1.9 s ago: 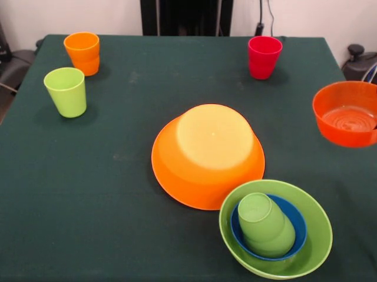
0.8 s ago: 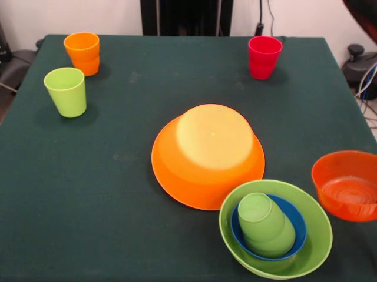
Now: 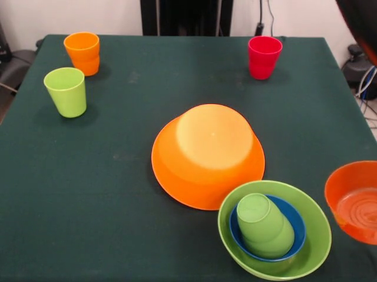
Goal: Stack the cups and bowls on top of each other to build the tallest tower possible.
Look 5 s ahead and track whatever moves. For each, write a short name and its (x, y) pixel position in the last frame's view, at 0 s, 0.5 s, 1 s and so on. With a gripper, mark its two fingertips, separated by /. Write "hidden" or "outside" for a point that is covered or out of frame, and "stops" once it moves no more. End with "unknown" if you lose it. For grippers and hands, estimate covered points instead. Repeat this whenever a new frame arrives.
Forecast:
small red-orange bowl: (371, 203) (376, 209) (376, 210) (376, 218) (373, 225) (350, 227) (319, 228) (277, 218) (238, 190) (243, 181) (251, 176)
gripper: outside outside outside outside outside outside outside (325, 250)/(325, 250) (274, 218)/(274, 218) (266, 198)/(266, 198) (306, 194)/(306, 194)

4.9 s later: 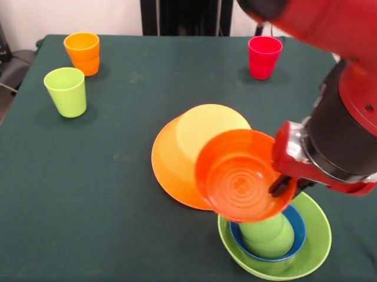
small red-orange bowl: (246, 176) (273, 176) (288, 177) (254, 184) (237, 191) (252, 197) (285, 206) (298, 209) (288, 190) (290, 161) (302, 147)
green ridged cup: (265, 226) (265, 228) (264, 233) (260, 241) (262, 235) (266, 228) stops
blue bowl: (267, 229) (267, 228) (266, 228) (261, 233) (261, 231) (262, 226) stops
gripper: (285, 196)/(285, 196) (325, 188)/(325, 188) (327, 188)/(327, 188) (293, 196)/(293, 196) (272, 202)/(272, 202) (283, 205)/(283, 205) (320, 216)/(320, 216) (338, 222)/(338, 222) (317, 214)/(317, 214) (310, 181)/(310, 181) (326, 159)/(326, 159)

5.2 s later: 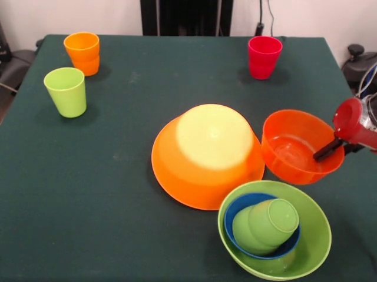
small red-orange bowl: (302, 147) (268, 167) (252, 190) (272, 195) (301, 198) (302, 200) (300, 201) (286, 189) (271, 171) (263, 162) (252, 167)
green ridged cup: (265, 226) (263, 230) (261, 233) (260, 228) (261, 229) (261, 229) (261, 229) (260, 229) (255, 224) (250, 219) (245, 221)
large green bowl: (274, 230) (274, 230) (274, 230) (274, 230) (274, 230) (274, 230) (274, 230) (274, 230) (274, 230) (272, 228) (267, 226)
gripper: (326, 158)/(326, 158) (301, 182)/(301, 182) (278, 204)/(278, 204) (297, 210)/(297, 210) (324, 211)/(324, 211) (331, 213)/(331, 213) (327, 220)/(327, 220) (321, 217)/(321, 217) (301, 196)/(301, 196) (290, 185)/(290, 185) (285, 188)/(285, 188)

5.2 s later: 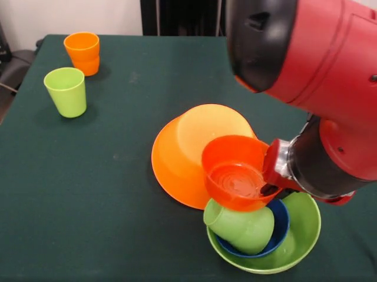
small red-orange bowl: (243, 173) (242, 178) (256, 172) (266, 170) (270, 176) (273, 190) (277, 204) (271, 213) (255, 229) (255, 218) (264, 214)
green ridged cup: (240, 225) (253, 231) (263, 232) (263, 232) (263, 232) (262, 237) (262, 243) (258, 252) (255, 268) (265, 258) (268, 250)
blue bowl: (252, 226) (259, 233) (266, 236) (266, 236) (266, 236) (266, 238) (267, 240) (264, 245) (260, 257) (267, 252) (268, 243)
large green bowl: (263, 225) (269, 229) (275, 231) (275, 231) (275, 231) (275, 231) (275, 231) (271, 234) (265, 239) (270, 233) (271, 230)
gripper: (273, 197)/(273, 197) (274, 197)/(274, 197) (297, 184)/(297, 184) (305, 184)/(305, 184) (305, 190)/(303, 189) (316, 216)/(286, 206) (313, 234)/(283, 223) (313, 233)/(282, 223) (297, 228)/(297, 228) (295, 228)/(295, 228) (307, 214)/(307, 214)

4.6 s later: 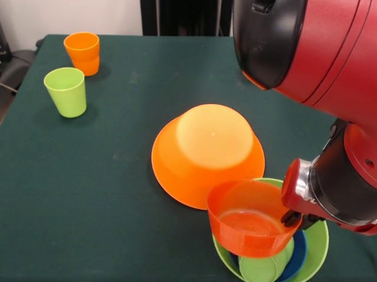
small red-orange bowl: (254, 219) (267, 210) (275, 192) (252, 182) (197, 145) (167, 111) (192, 104) (177, 118) (157, 141) (161, 152) (164, 132)
green ridged cup: (266, 258) (269, 247) (267, 241) stops
blue bowl: (267, 251) (269, 241) stops
gripper: (296, 227)/(296, 227) (308, 213)/(308, 213) (322, 192)/(322, 192) (301, 185)/(301, 185) (242, 165)/(242, 165) (199, 117)/(199, 117) (224, 109)/(224, 109) (210, 139)/(210, 139) (198, 142)/(183, 136) (200, 142)/(178, 133) (195, 139)/(195, 139)

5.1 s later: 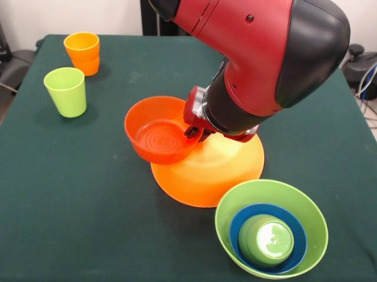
small red-orange bowl: (164, 130) (166, 128) (179, 125) (187, 123) (201, 118) (209, 114) (212, 122) (217, 121) (224, 109) (226, 106) (226, 106)
large orange bowl: (207, 155) (209, 154) (209, 153) (213, 152) stops
gripper: (196, 139)/(196, 139) (198, 138)/(198, 138) (212, 133)/(212, 133) (220, 131)/(220, 131) (234, 125)/(234, 125) (242, 120)/(242, 120) (251, 119)/(229, 115) (255, 115)/(232, 111) (261, 101)/(238, 97) (265, 96)/(242, 93) (269, 100)/(245, 97)

